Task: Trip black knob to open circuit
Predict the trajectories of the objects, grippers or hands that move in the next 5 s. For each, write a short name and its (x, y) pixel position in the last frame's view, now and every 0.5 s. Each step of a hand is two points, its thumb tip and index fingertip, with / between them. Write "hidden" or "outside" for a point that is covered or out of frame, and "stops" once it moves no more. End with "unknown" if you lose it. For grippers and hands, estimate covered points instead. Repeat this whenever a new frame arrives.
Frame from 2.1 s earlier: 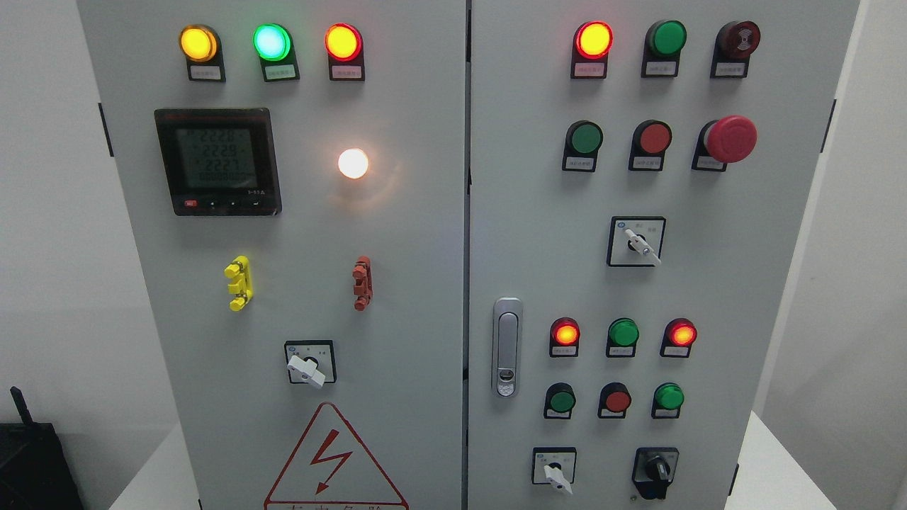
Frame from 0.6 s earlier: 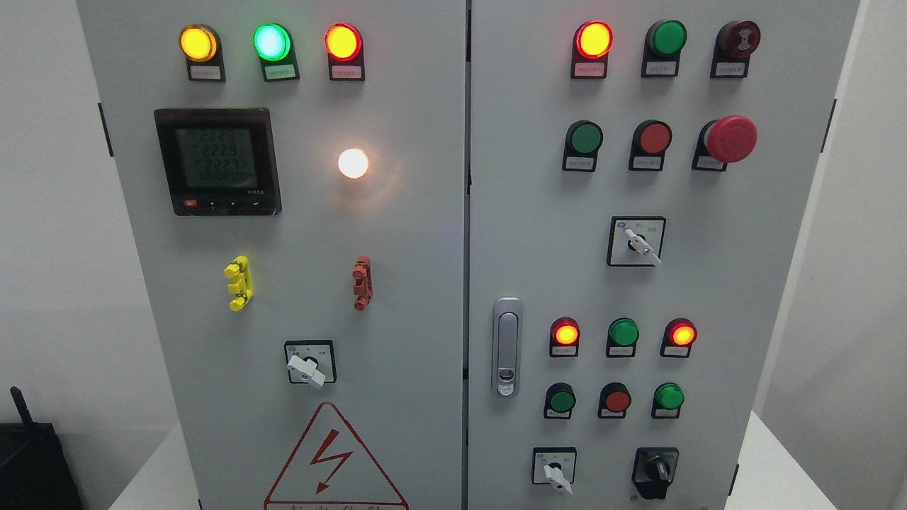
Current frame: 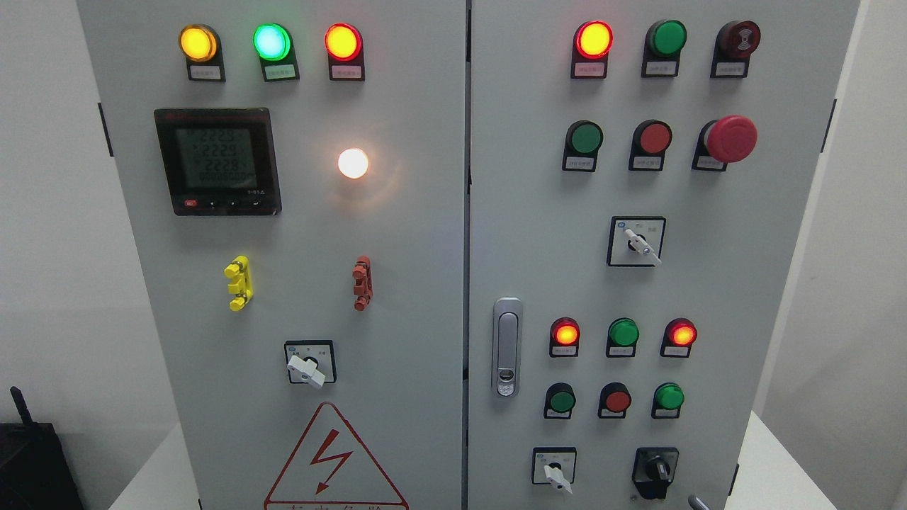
right robot hand: (693, 509)/(692, 499) (682, 509)/(679, 492) (676, 509)/(673, 489) (672, 509)/(670, 490) (668, 509)/(667, 492) (666, 509)/(665, 492) (662, 509)/(660, 492) (657, 509)/(656, 492) stops

